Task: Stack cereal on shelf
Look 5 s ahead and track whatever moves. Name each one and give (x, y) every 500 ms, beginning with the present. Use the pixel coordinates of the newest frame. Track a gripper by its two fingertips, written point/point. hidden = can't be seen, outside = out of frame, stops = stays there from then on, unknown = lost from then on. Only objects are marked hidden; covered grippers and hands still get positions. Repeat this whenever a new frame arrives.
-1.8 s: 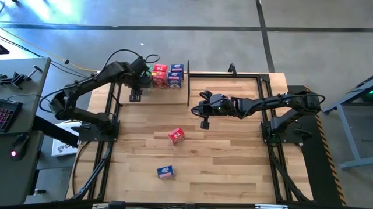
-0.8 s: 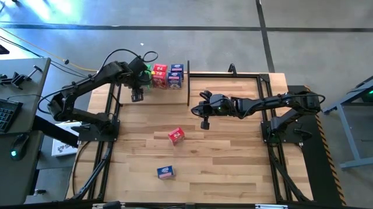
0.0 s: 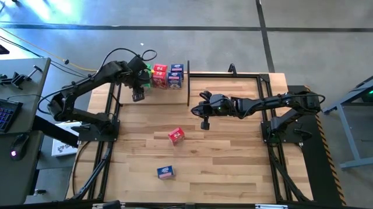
robot's left gripper: (142, 84)/(143, 90) (141, 83)/(143, 88) (141, 87)/(142, 93) (139, 85)/(140, 93) (136, 80)/(138, 88) (143, 102)/(144, 103) (143, 93)/(143, 93) (143, 92)/(143, 92) (155, 102)/(155, 102) (164, 122)/(165, 126) (170, 128)/(173, 136)
robot's right gripper: (191, 111)/(191, 111) (191, 111)/(191, 111) (191, 111)/(191, 111) (190, 112)/(190, 112) (190, 112)/(190, 112) (191, 112)/(191, 112) (190, 112)/(190, 112) (190, 112)/(190, 112) (187, 118)/(186, 116) (186, 125)/(185, 117) (188, 126)/(187, 118)

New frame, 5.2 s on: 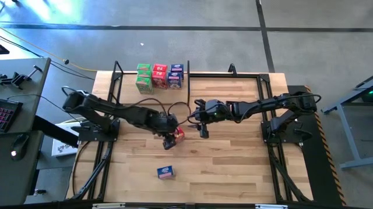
robot's left gripper: (172, 129)/(175, 138) (170, 128)/(174, 137) (172, 130)/(174, 140) (171, 132)/(174, 144) (169, 126)/(174, 139) (171, 127)/(174, 139) (169, 122)/(169, 131) (171, 125)/(172, 134) (170, 124)/(172, 133) (170, 122)/(172, 136) (172, 125)/(173, 139)

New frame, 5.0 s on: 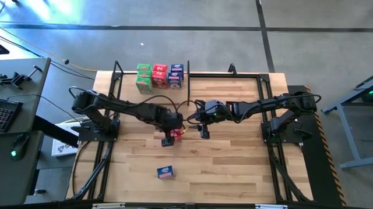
red cereal box: (174, 134) (174, 133) (168, 120) (161, 97) (160, 91) (160, 90) (160, 89) stops
robot's left gripper: (172, 125)/(173, 139) (172, 127)/(173, 137) (167, 118)/(166, 125) (158, 92)/(158, 99) (155, 83)/(155, 89) (157, 82)/(157, 90) (153, 76)/(153, 85) (162, 97)/(163, 102) (165, 93)/(165, 94) stops

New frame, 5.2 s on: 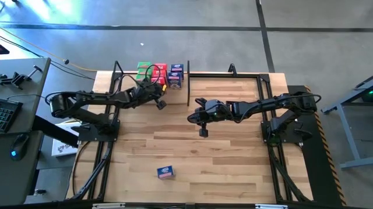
robot's left gripper: (164, 90)/(164, 90) (167, 101)/(167, 101) (165, 122)/(165, 122) stops
robot's right gripper: (188, 120)/(188, 120) (187, 121)/(187, 120) (183, 152)/(182, 146) (173, 175)/(171, 162) (170, 173)/(167, 161) (172, 177)/(168, 165) (170, 176)/(167, 168) (167, 167)/(165, 158) (170, 176)/(167, 163) (170, 177)/(167, 165) (168, 175)/(167, 168)

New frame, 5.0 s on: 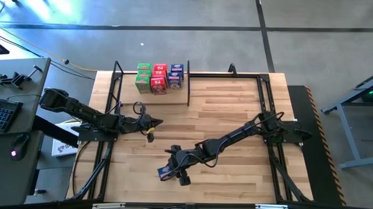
blue cereal box: (166, 172) (164, 160) (170, 102) (171, 97) (172, 94) (174, 93) (174, 92) stops
robot's left gripper: (163, 121)/(163, 121) (162, 121)/(162, 121) (158, 120)/(158, 120) (157, 120)/(157, 120) (157, 120)/(157, 120) (158, 121)/(158, 121) (158, 121)/(158, 121) (166, 113)/(166, 113) (178, 102)/(178, 102) (180, 96)/(180, 96) (178, 97)/(178, 97)
robot's right gripper: (168, 175)/(167, 168) (165, 163)/(163, 156) (171, 106)/(171, 99) (173, 97)/(173, 91) (172, 95)/(173, 88) (173, 93)/(174, 86) (171, 94)/(173, 84) (175, 90)/(175, 85) (183, 97)/(183, 97) (195, 105)/(195, 105) (195, 110)/(195, 110)

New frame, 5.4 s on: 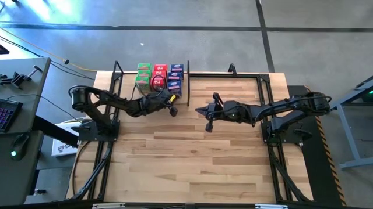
robot's left gripper: (179, 96)/(179, 96) (176, 118)/(176, 118) (160, 118)/(160, 118) (155, 115)/(155, 115) (148, 113)/(148, 113) stops
robot's right gripper: (195, 110)/(195, 110) (203, 121)/(203, 121) (222, 115)/(222, 115) (229, 112)/(229, 112) (234, 109)/(234, 109) stops

